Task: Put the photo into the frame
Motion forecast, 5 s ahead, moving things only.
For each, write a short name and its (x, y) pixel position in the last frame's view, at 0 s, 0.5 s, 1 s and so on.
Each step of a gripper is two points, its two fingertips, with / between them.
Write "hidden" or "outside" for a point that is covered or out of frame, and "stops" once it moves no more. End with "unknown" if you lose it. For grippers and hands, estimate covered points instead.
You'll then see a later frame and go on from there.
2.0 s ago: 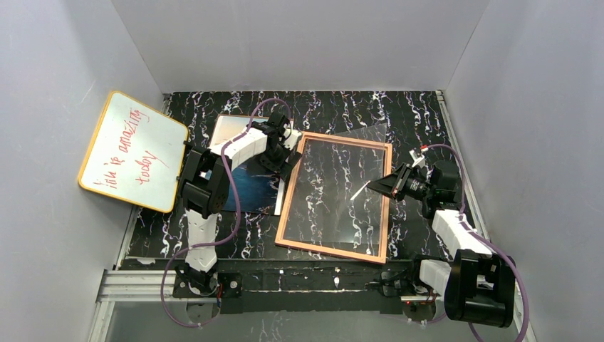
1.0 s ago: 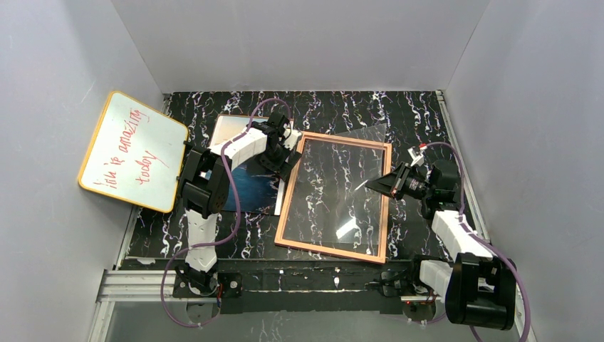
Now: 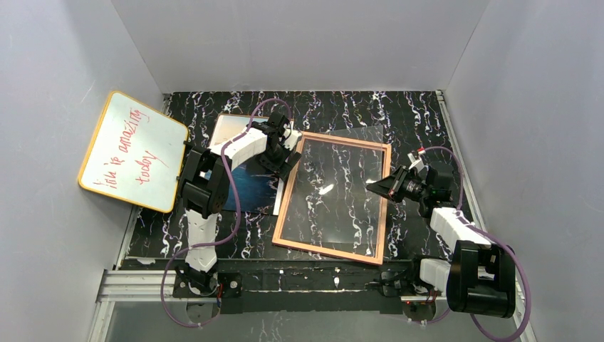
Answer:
clear plastic sheet: (336, 189) (336, 191) (337, 193) (336, 195) (336, 191) (342, 170) (333, 189) (325, 197) (322, 195) stops
robot's left gripper: (268, 170)/(284, 179) (268, 170)/(284, 179) (268, 170)/(284, 179) (268, 170)/(284, 179) (269, 170)/(284, 179) (254, 146)/(273, 153) (244, 162)/(263, 168) (246, 173)/(264, 181) (252, 171)/(269, 181) stops
robot's right gripper: (367, 186)/(367, 186) (370, 190)/(370, 190) (371, 193)/(371, 193) (368, 195)/(368, 195) (366, 189)/(366, 189) (371, 162)/(371, 162) (355, 192)/(355, 192) (352, 203)/(357, 210) (350, 193)/(360, 204) (352, 194)/(356, 203) (346, 192)/(347, 200)

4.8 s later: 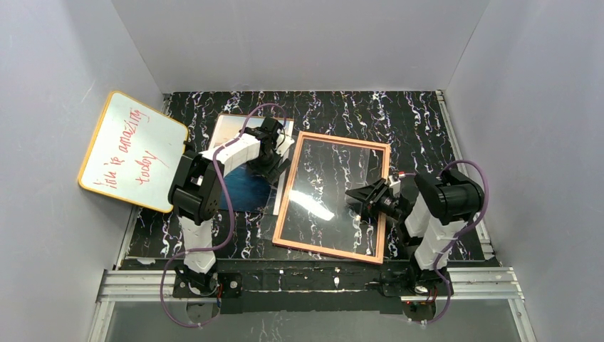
clear plastic sheet: (323, 194) (321, 186) (326, 164) (323, 148) (307, 147) (296, 145) (297, 155) (298, 165) (295, 170) (289, 171) (292, 161)
robot's left gripper: (254, 169)/(270, 182) (255, 169)/(270, 182) (254, 145)/(271, 165) (257, 151)/(262, 186) (262, 149)/(265, 180) (265, 161)/(265, 162) (265, 139)/(265, 139) (260, 150)/(260, 150) (258, 155)/(258, 155) (257, 155)/(257, 155) (256, 123)/(257, 159)
robot's right gripper: (347, 191)/(348, 200) (347, 180)/(347, 180) (353, 165)/(353, 165) (352, 139)/(352, 139) (333, 139)/(333, 139) (323, 139)/(323, 139) (340, 142)/(349, 148) (333, 172)/(340, 150) (334, 194)/(336, 168) (315, 190)/(319, 168) (315, 165)/(315, 165)

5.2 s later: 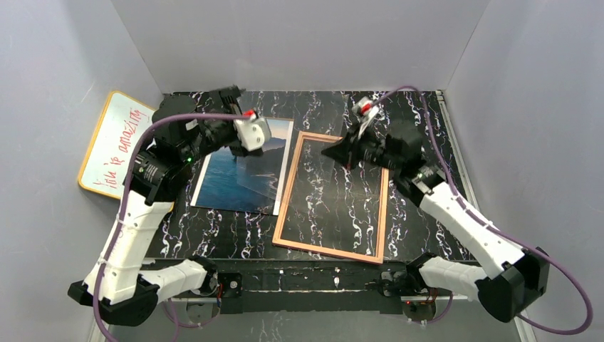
clear plastic sheet: (298, 151) (326, 179) (329, 195) (333, 193) stops
robot's left gripper: (245, 92)/(260, 128) (245, 109)/(262, 137) (247, 158)/(258, 181) (254, 160)/(265, 182) (257, 161)/(268, 183) (259, 162)/(271, 184) (264, 166)/(275, 187) (267, 164)/(278, 185) (273, 169)/(283, 190) stops
robot's right gripper: (323, 150)/(323, 150) (355, 173)/(355, 173) (357, 184)/(357, 184) (364, 178)/(364, 178) (367, 181)/(367, 181) (370, 181)/(370, 181) (370, 181)/(370, 181) (370, 178)/(370, 178) (361, 183)/(367, 188) (360, 182)/(363, 187) (365, 188)/(365, 188)

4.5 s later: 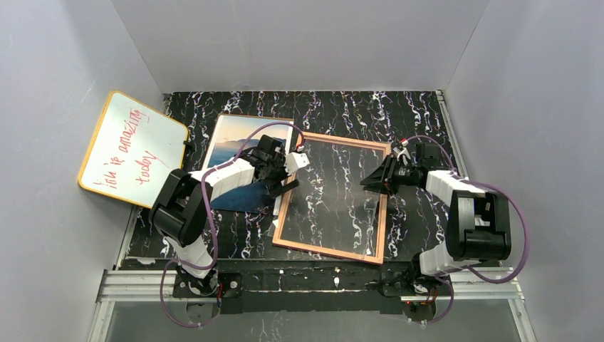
wooden picture frame: (336, 196) (336, 196) (336, 195) (336, 195) (336, 195) (335, 195) (334, 196) (323, 194) (315, 193) (306, 193) (298, 193)
clear plastic sheet: (335, 195) (337, 191) (339, 189) (338, 191) (338, 192) (338, 193) (337, 192) (336, 191) (323, 182) (309, 173) (296, 164)
robot's left gripper: (273, 170)/(283, 191) (272, 171)/(283, 192) (284, 168)/(296, 181) (293, 167)/(294, 168) (289, 168)/(296, 173) (288, 173)/(293, 176) (289, 171)/(292, 173) (280, 161)/(283, 162) (250, 171)/(253, 172) (236, 154)/(256, 153) (195, 138)/(219, 136)
robot's right gripper: (361, 182)/(364, 187) (365, 187)/(365, 187) (370, 183)/(370, 183) (369, 184)/(369, 184) (369, 183)/(369, 183) (369, 183)/(369, 183) (368, 181)/(368, 181) (365, 177)/(365, 177) (360, 165)/(360, 165) (339, 146)/(339, 146) (323, 145)/(323, 145)

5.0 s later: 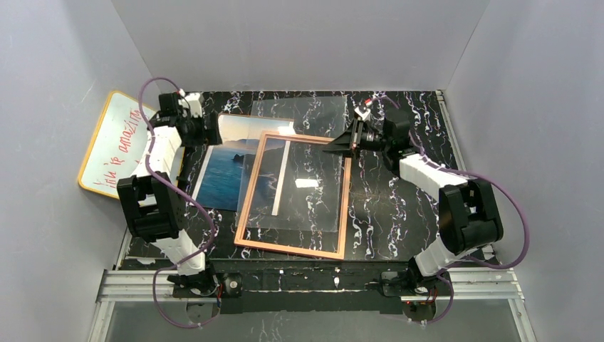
clear plastic sheet: (294, 163) (293, 190) (293, 189) (296, 192) (296, 193) (296, 193) (296, 193) (296, 192) (295, 191) stops
robot's left gripper: (198, 143)/(221, 140) (218, 175)/(238, 180) (226, 179)/(243, 186) (225, 179)/(244, 186) (225, 176)/(243, 183) (227, 177)/(244, 184) (230, 179)/(245, 185) (232, 179)/(245, 185) (233, 179)/(245, 184) (237, 180)/(244, 183) (240, 181)/(245, 183)
robot's right gripper: (323, 148)/(323, 148) (319, 176)/(319, 176) (320, 175)/(320, 175) (324, 180)/(324, 180) (325, 180)/(325, 180) (326, 180)/(326, 180) (326, 181)/(326, 181) (326, 180)/(326, 180) (325, 178)/(325, 178) (325, 176)/(325, 176) (322, 170)/(322, 170)

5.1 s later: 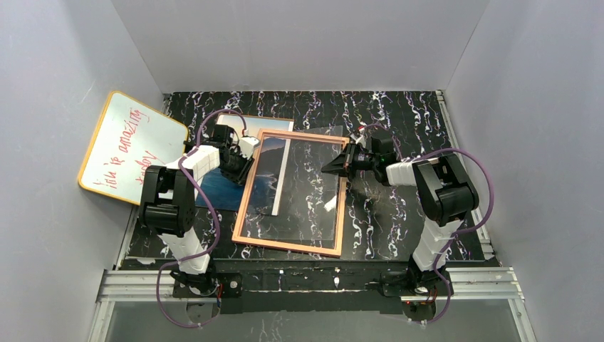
clear plastic sheet: (294, 186) (294, 187) (294, 188) (295, 189) (295, 190) (295, 190) (295, 190) (295, 188) (293, 182) (290, 176) (287, 171)
robot's right gripper: (322, 169)/(322, 169) (318, 167)/(318, 167) (319, 173)/(321, 176) (312, 168)/(324, 180) (317, 169)/(333, 180) (321, 171)/(339, 181) (320, 171)/(340, 181) (314, 166)/(333, 175) (307, 157)/(318, 163) (306, 157)/(308, 158) (303, 153)/(303, 153)

